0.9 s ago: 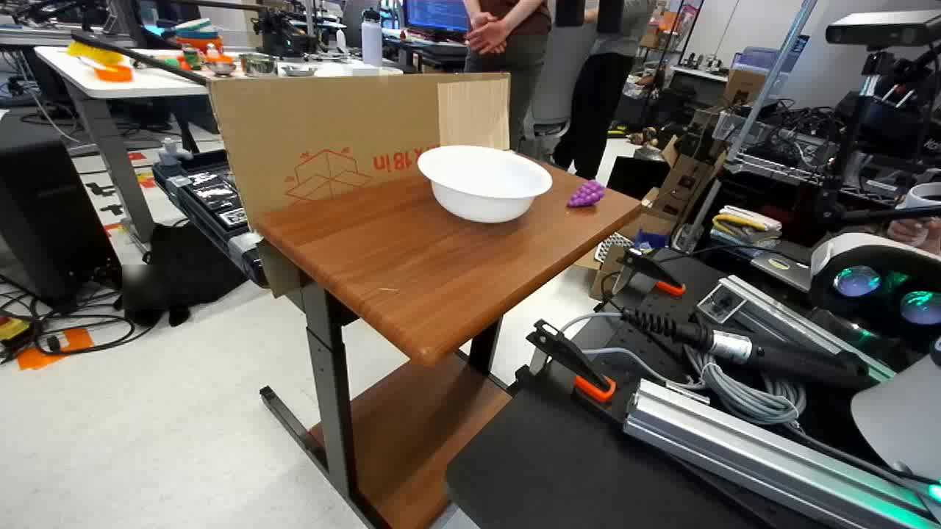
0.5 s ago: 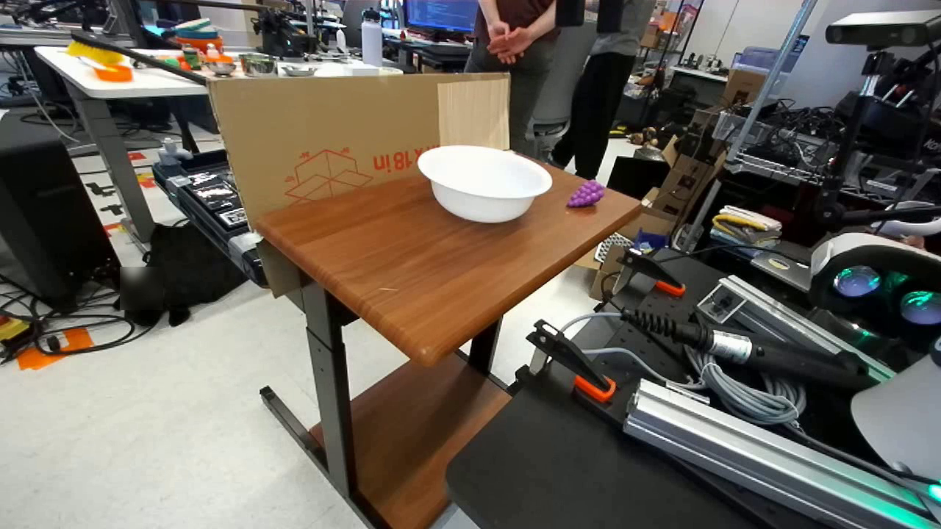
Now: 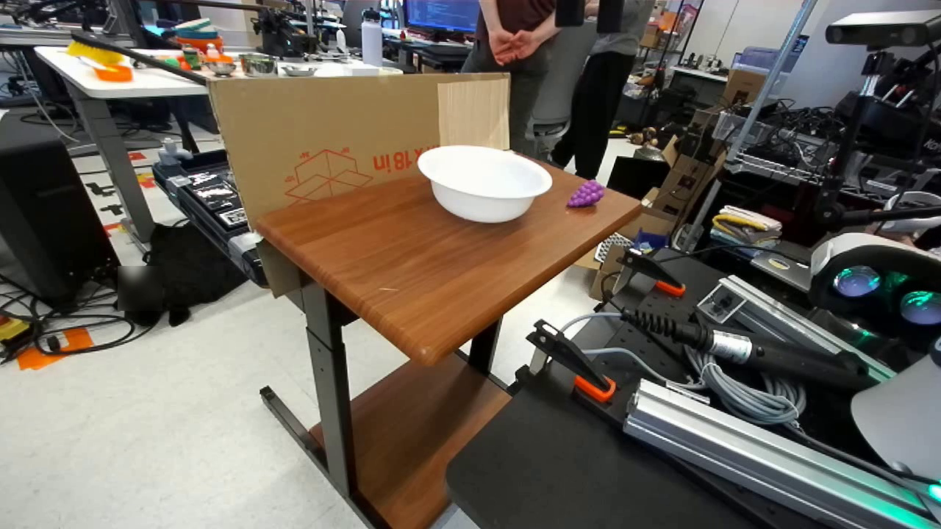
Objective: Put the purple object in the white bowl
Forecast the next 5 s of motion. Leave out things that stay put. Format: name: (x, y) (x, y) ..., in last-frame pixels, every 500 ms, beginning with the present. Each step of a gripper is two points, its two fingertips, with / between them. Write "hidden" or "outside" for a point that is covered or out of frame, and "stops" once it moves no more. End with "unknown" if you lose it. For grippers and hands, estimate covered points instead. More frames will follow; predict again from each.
gripper: (608, 32)/(573, 28) (616, 34)/(596, 36) (636, 40)/(638, 45) (677, 79)/(696, 78) (661, 76)/(679, 81) (593, 65)/(603, 91) (571, 69)/(577, 98) (561, 86)/(585, 114) (566, 125)/(586, 149) (584, 151)/(602, 171) (566, 163)/(593, 180)

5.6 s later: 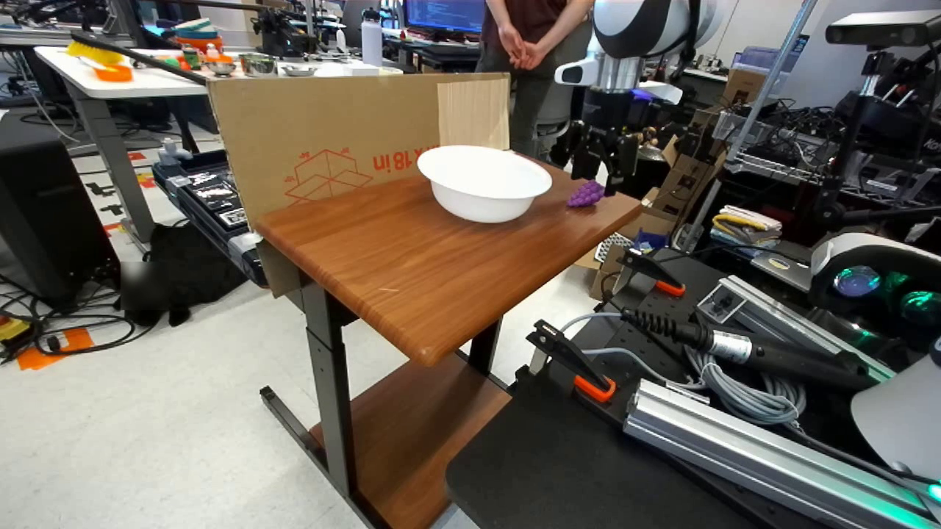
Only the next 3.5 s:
purple toy grapes: (587, 194) (580, 189) (570, 165) (561, 115) (526, 122) (491, 129) (482, 157) (490, 182)
gripper: (577, 179)/(608, 194) (572, 187)/(590, 198) (566, 181)/(579, 188) (560, 100)/(572, 112) (490, 67)/(501, 82) (470, 111)/(480, 123) (490, 158)/(498, 168) (501, 146)/(516, 164)

